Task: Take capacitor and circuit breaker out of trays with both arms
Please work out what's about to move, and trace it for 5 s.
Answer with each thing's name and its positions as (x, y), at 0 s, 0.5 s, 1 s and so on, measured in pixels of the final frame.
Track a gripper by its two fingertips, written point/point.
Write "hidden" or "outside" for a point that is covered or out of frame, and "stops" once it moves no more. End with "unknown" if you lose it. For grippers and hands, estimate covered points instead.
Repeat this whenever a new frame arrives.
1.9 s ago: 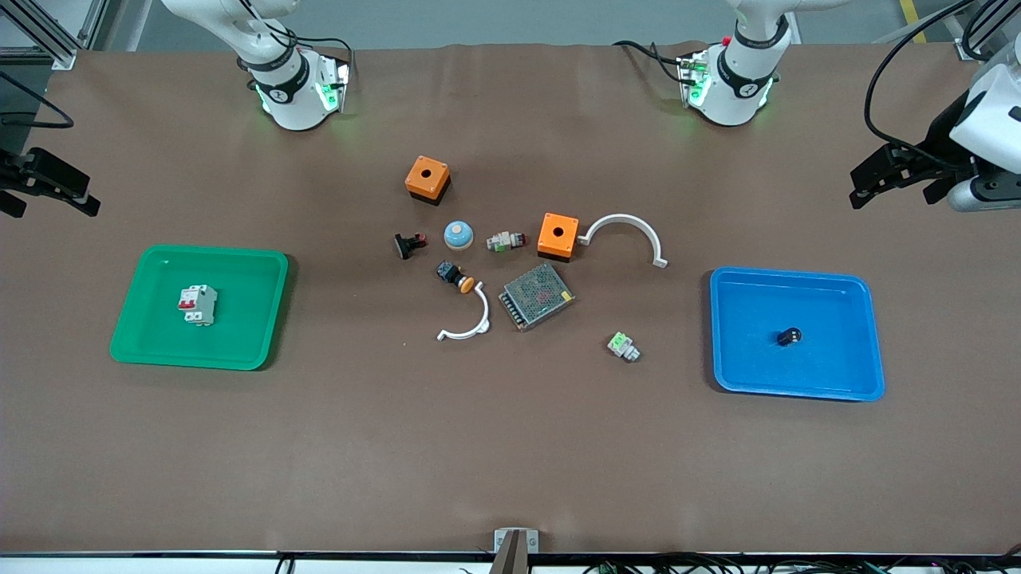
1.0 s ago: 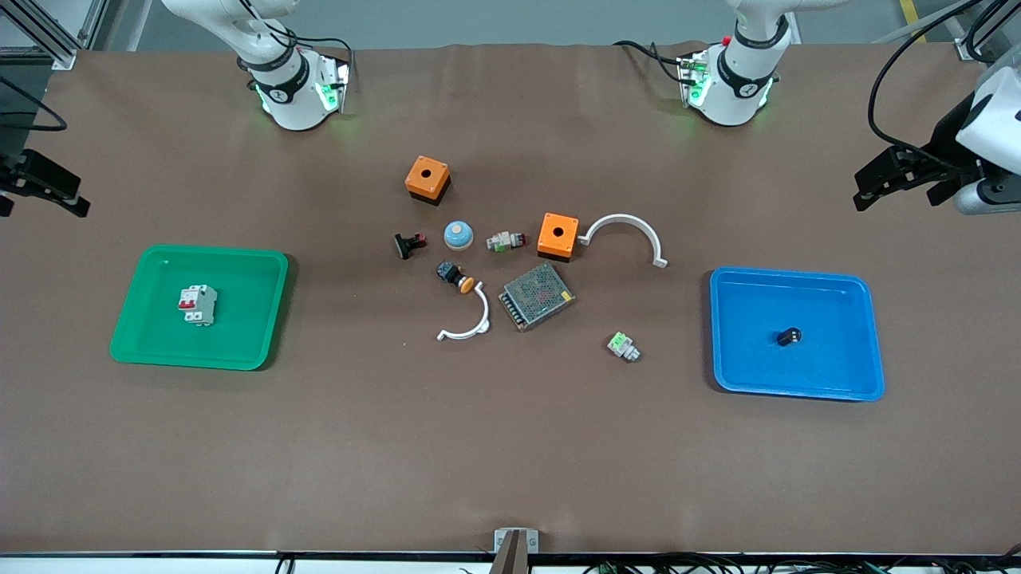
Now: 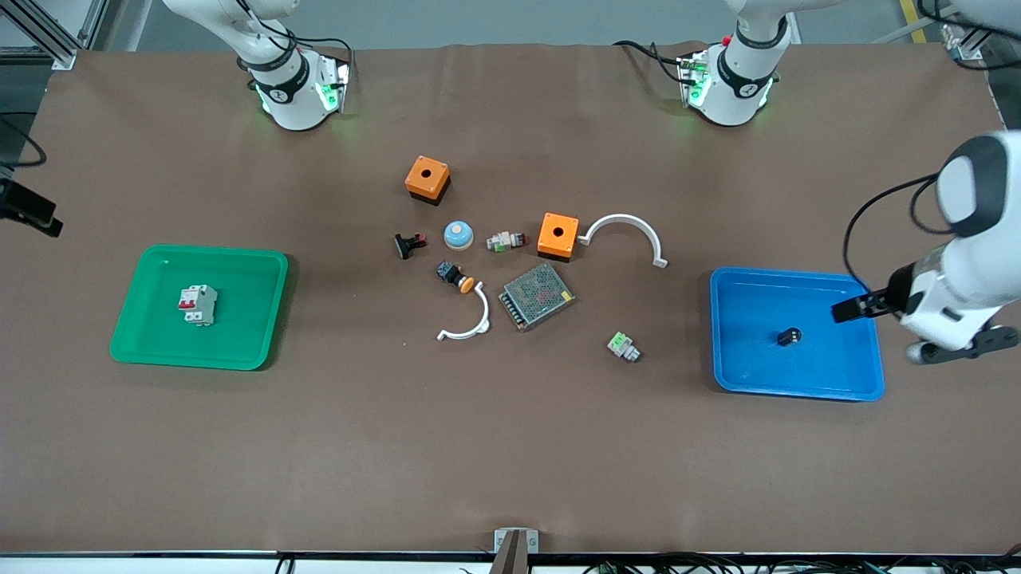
small black capacitor: (788, 336) (788, 336) (788, 336) (788, 336) (788, 336) (790, 338) (766, 334) (713, 321) (659, 308) (639, 300) (626, 293)
robot's left gripper: (838, 314)/(890, 302) (784, 339)/(826, 328) (779, 337)/(816, 325) (784, 340)/(816, 329) (781, 340)/(808, 332) (783, 342)/(797, 338) (793, 351)/(808, 347) (740, 339)/(755, 334) (658, 313)/(672, 307) (627, 295)/(640, 289) (622, 293)/(636, 285)
robot's right gripper: outside/(56, 229) (15, 256)/(80, 263) (31, 273)/(91, 279) (73, 291)/(124, 290) (118, 281)/(163, 274) (132, 292)/(177, 284) (156, 304)/(199, 294) (168, 303)/(208, 293) (178, 302)/(200, 297) (180, 301)/(198, 297) (173, 299)/(191, 296)

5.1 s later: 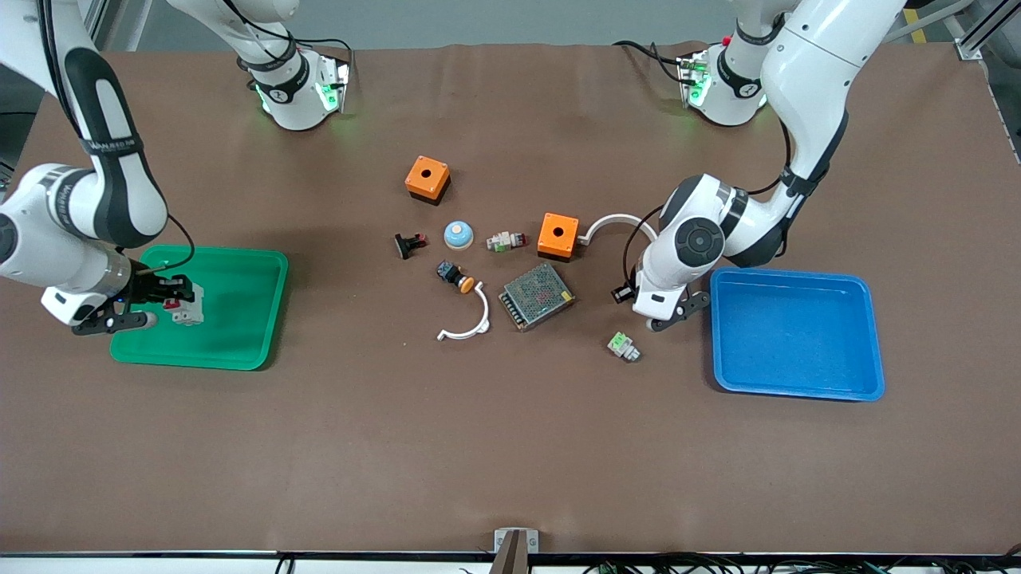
white and red circuit breaker: (187, 305) (230, 321) (314, 333) (395, 328) (409, 326) stops
robot's left gripper: (621, 295)/(637, 286) (631, 330)/(667, 308) (766, 374)/(810, 351) (861, 350)/(916, 330) (921, 293)/(987, 276) (934, 212)/(1003, 198) (928, 195)/(996, 182) (924, 191)/(992, 179) stops
robot's right gripper: (171, 300)/(189, 297) (214, 315)/(233, 315) (307, 328)/(325, 331) (388, 322)/(405, 324) (406, 316)/(424, 318) (406, 319)/(424, 321) (382, 314)/(425, 319) (304, 279)/(354, 285) (162, 241)/(217, 239) (36, 218)/(95, 215) (34, 222)/(99, 218)

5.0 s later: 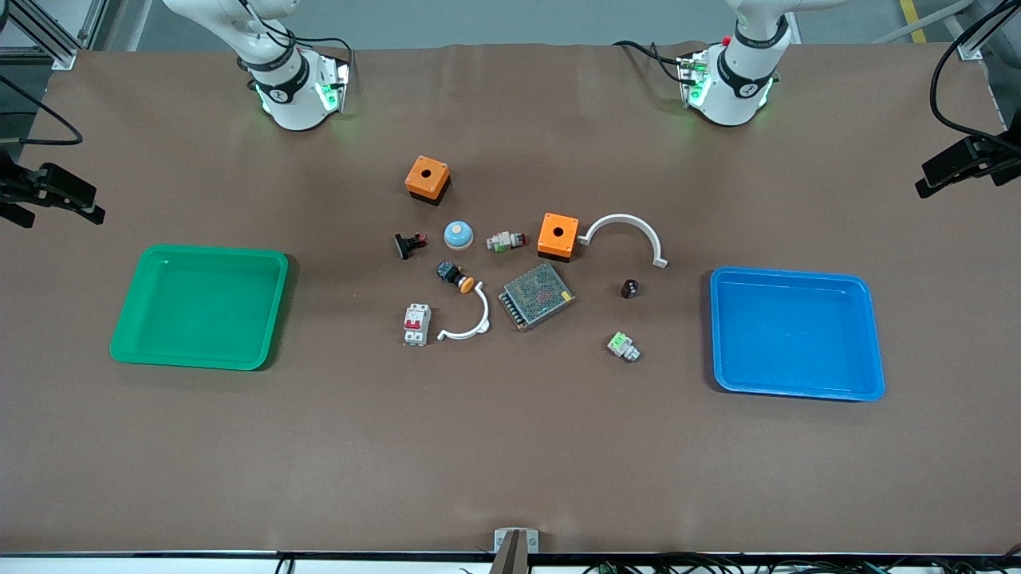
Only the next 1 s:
robot's right gripper: (34, 222)/(99, 218) (26, 223)/(95, 219) (10, 221)/(82, 218)

